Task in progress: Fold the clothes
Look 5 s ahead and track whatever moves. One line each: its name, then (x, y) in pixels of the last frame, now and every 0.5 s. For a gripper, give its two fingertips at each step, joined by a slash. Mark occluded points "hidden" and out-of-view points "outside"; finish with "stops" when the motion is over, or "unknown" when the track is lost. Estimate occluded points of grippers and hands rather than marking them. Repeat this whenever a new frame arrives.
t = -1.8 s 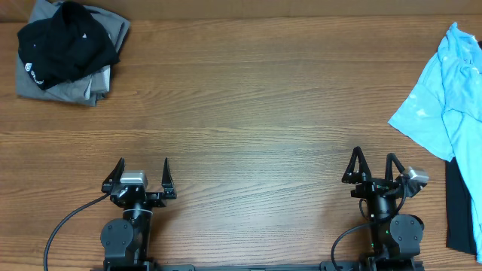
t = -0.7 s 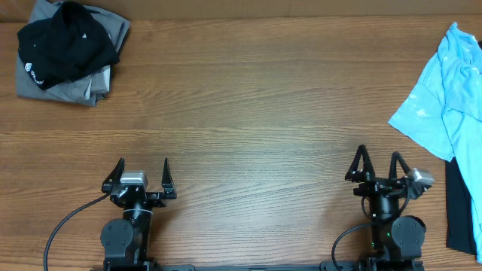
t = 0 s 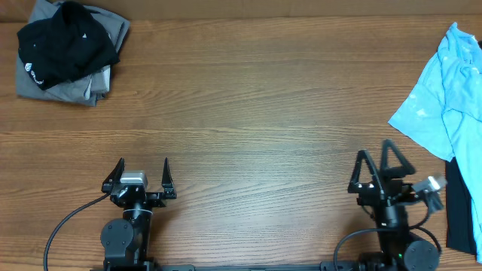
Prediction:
light blue printed T-shirt: (455, 113) (455, 113) (455, 113) (455, 113) (455, 113) (455, 113) (455, 113) (455, 113) (406, 114) (345, 114) (313, 117)
long black garment: (468, 166) hidden hidden (468, 166) (468, 166) (468, 166) (468, 166) (468, 166) (455, 150) (437, 130) (433, 126)
robot's right gripper: (364, 149)/(388, 140) (419, 80)/(465, 99) (401, 54)/(447, 68) (478, 71)/outside (471, 92)/outside (475, 105)/outside (479, 110)/outside outside (431, 52)/(431, 52) (229, 54)/(230, 54) (208, 78)/(241, 74)

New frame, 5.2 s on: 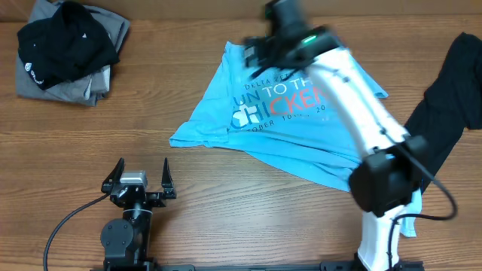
light blue printed T-shirt: (304, 117) (304, 117) (304, 117) (304, 117) (304, 117) (304, 117) (304, 117) (304, 117) (304, 117) (303, 117) (293, 115)
robot's left gripper: (124, 160)/(165, 159) (124, 160)/(165, 159) (125, 146)/(170, 154) (154, 87)/(193, 104) (205, 84)/(239, 95) (202, 102)/(235, 111) (210, 124)/(240, 130) (215, 127)/(232, 130) (218, 129)/(219, 129) (211, 97)/(211, 97) (161, 83)/(161, 83)
robot's right gripper: (255, 52)/(290, 55) (385, 50)/(418, 71) (436, 57)/(461, 88) (435, 57)/(461, 88) (435, 57)/(460, 88) (435, 57)/(460, 88) (435, 57)/(460, 87) (435, 57)/(460, 88) (435, 57)/(460, 88) (435, 57)/(460, 87) (397, 91)/(425, 117)

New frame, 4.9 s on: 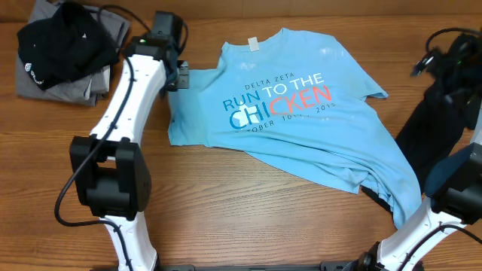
light blue printed T-shirt: (297, 115) (273, 115) (266, 115) (264, 115) (264, 116) (264, 116) (264, 116) (264, 116) (264, 114) stops
robot's left gripper: (167, 83)/(167, 83) (117, 90)/(117, 90) (110, 90)/(111, 90) (108, 88)/(110, 87) (105, 91)/(116, 86) (103, 94)/(120, 87) (103, 94)/(121, 87) (102, 96)/(122, 88) (106, 104)/(133, 94) (122, 130)/(148, 121) (116, 137)/(139, 127)
robot's right gripper: (406, 81)/(433, 109) (361, 132)/(393, 149) (328, 146)/(368, 165) (304, 185)/(339, 204) (303, 186)/(334, 205) (308, 188)/(330, 202) (315, 196)/(330, 206) (323, 200)/(323, 200) (348, 166)/(348, 166) (362, 145)/(362, 145) (362, 143)/(362, 143)

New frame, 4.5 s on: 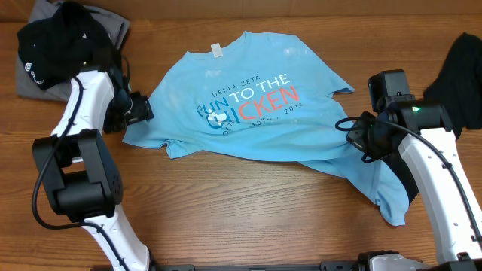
light blue printed T-shirt: (264, 111) (264, 111) (264, 111) (265, 110) (274, 106) (264, 110) (237, 138) (238, 143) (246, 116) (246, 108) (246, 108)
robot's left gripper: (122, 130)/(148, 121) (116, 137)/(139, 127) (125, 138)/(144, 131) (136, 137)/(136, 137) (122, 107)/(122, 107) (79, 78)/(79, 78) outside (47, 17)/(47, 17) (119, 22)/(122, 21) (143, 36)/(167, 33) (188, 103)/(218, 101)
robot's right gripper: (362, 145)/(362, 145) (362, 143)/(362, 143) (361, 143)/(361, 143) (359, 140)/(359, 140) (366, 108)/(366, 108) (390, 81)/(390, 81) (457, 82)/(457, 82) (413, 35)/(413, 35) (350, 13)/(356, 17) (352, 38)/(384, 57) (374, 65)/(409, 85)

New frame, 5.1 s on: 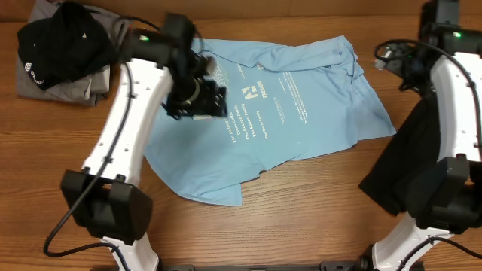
robot's left gripper: (196, 116)/(227, 116) (205, 184)/(236, 188) (201, 198)/(231, 200) (197, 207)/(226, 204) (205, 202)/(221, 199) (200, 206)/(200, 205) (194, 206)/(194, 206) (193, 205)/(194, 205) (193, 205)/(194, 205) (194, 204)/(194, 204) (189, 200)/(189, 200)
robot's right gripper: (383, 66)/(417, 87) (399, 66)/(431, 89) (401, 62)/(433, 85) (401, 62)/(434, 84) (400, 64)/(433, 86) (399, 72)/(430, 92) (386, 110)/(405, 123) (376, 122)/(391, 133) (373, 128)/(386, 138) (381, 133)/(382, 133) (388, 126)/(388, 126)

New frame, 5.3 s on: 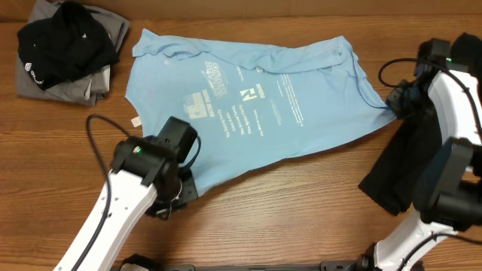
light blue printed T-shirt: (241, 107) (245, 121) (241, 125) (236, 122) stops
robot's left gripper: (178, 205)/(178, 204) (172, 222)/(172, 222) (177, 184)/(177, 184) (164, 159)/(164, 159) (160, 134)/(167, 131) (155, 124)/(181, 115) (136, 91)/(165, 81) (125, 94)/(151, 85) (132, 93)/(150, 88) (139, 92)/(144, 91) (132, 82)/(138, 81)
robot's right gripper: (399, 115)/(399, 115) (421, 119)/(421, 119) (409, 91)/(409, 91) (385, 90)/(385, 90) (375, 95)/(376, 95) (366, 72)/(395, 91) (348, 63)/(378, 79) (337, 67)/(367, 81) (331, 67)/(361, 81) (334, 61)/(355, 70) (331, 68)/(351, 78)

